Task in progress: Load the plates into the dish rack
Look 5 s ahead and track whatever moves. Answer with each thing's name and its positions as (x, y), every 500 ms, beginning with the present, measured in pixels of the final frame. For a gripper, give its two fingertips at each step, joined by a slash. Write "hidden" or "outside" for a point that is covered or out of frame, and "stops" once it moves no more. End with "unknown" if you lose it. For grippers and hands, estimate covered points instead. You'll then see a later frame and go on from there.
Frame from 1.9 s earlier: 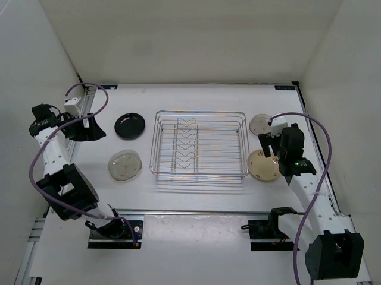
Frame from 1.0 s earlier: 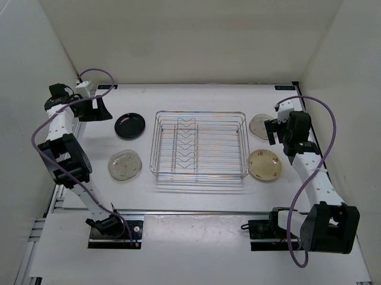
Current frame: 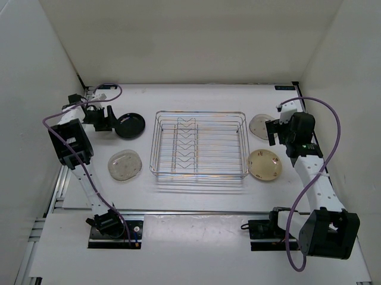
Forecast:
black plate: (130, 126) (130, 126) (130, 126) (130, 126) (131, 126) (132, 128) (130, 126) (119, 88) (152, 98) (173, 103) (179, 107)
robot's left gripper: (112, 129)/(122, 127) (113, 129)/(121, 126) (114, 129)/(119, 126) (115, 129)/(120, 125) (118, 130)/(121, 128) (119, 131)/(120, 131) (117, 130)/(118, 130) (105, 84)/(105, 84) (155, 83)/(155, 83) (171, 91)/(171, 92) (181, 98)/(181, 99)

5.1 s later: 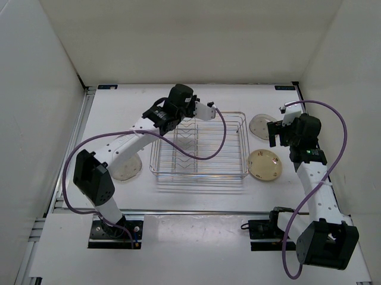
black plate: (180, 108) (183, 112) (185, 116) (186, 121) stops
robot's left gripper: (182, 98)/(182, 98) (184, 104)/(184, 104) (187, 107)/(187, 107) (187, 116)/(187, 116) (187, 115)/(187, 118) (187, 111)/(186, 123) (171, 90)/(177, 109) (75, 125)/(97, 130) (92, 154)/(106, 150) (101, 153)/(112, 151) (100, 157)/(110, 156)

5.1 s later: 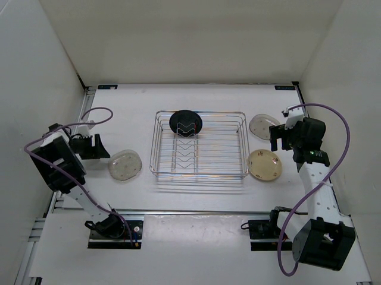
clear glass plate: (125, 165) (125, 165) (125, 165) (125, 165) (126, 166) (124, 164) (131, 141) (155, 109) (177, 111) (182, 113) (184, 119)
robot's left gripper: (100, 157)/(110, 156) (106, 157)/(114, 157) (109, 158)/(116, 159) (110, 160)/(116, 160) (113, 162)/(116, 163) (114, 164)/(115, 164) (91, 115)/(91, 115) (142, 86)/(142, 86) (173, 98)/(173, 98) (178, 97)/(178, 98) (181, 106)/(181, 106)

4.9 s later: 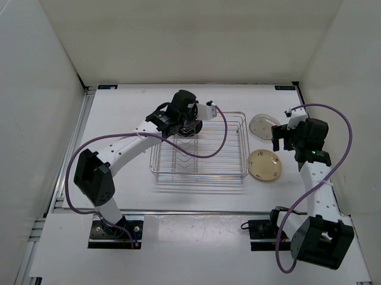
clear glass plate: (184, 118) (185, 123) (186, 130) (186, 134) stops
clear glass plate: (265, 127) (265, 127) (265, 127) (265, 127) (265, 127) (265, 127) (265, 127) (265, 127) (263, 126) (275, 116) (275, 94)
robot's left gripper: (181, 105)/(181, 105) (182, 108)/(182, 108) (185, 120)/(185, 120) (184, 123)/(184, 124) (183, 120)/(184, 127) (162, 99)/(172, 118) (120, 109)/(138, 121) (111, 113)/(131, 123) (108, 117)/(128, 126) (107, 118)/(127, 127) (107, 122)/(127, 131)
robot's right gripper: (273, 139)/(294, 134) (273, 139)/(294, 134) (273, 139)/(294, 134) (273, 139)/(294, 134) (275, 137)/(296, 132) (282, 122)/(300, 122) (274, 127)/(287, 130) (273, 127)/(281, 131) (274, 131)/(274, 131) (281, 127)/(281, 127) (295, 82)/(295, 82)

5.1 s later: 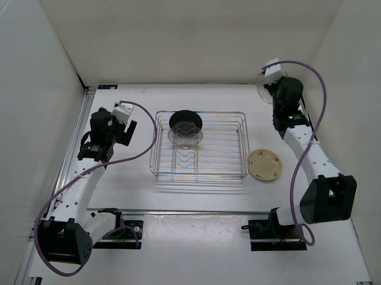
clear glass plate: (273, 87) (232, 95) (203, 114) (195, 128) (197, 120) (191, 137) (189, 136) (187, 131) (187, 134) (186, 136) (186, 138)
robot's right gripper: (285, 82)/(285, 82) (241, 70)/(241, 70) (213, 104)/(213, 104) (201, 116)/(201, 116) (203, 104)/(203, 104) (182, 124)/(182, 124) (189, 120)/(189, 120) (185, 116)/(185, 116) (186, 118)/(186, 118) (185, 121)/(185, 121) (187, 133)/(187, 133)

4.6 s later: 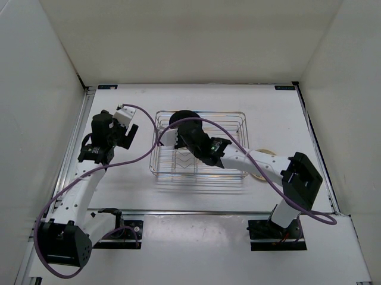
robot's right gripper: (186, 127)/(186, 127) (187, 133)/(187, 133) (187, 133)/(187, 133) (187, 135)/(187, 135) (185, 134)/(185, 134) (185, 139)/(186, 130) (192, 108)/(196, 92) (283, 86)/(306, 72) (292, 140)/(312, 135) (282, 151)/(296, 150) (276, 157)/(285, 158)

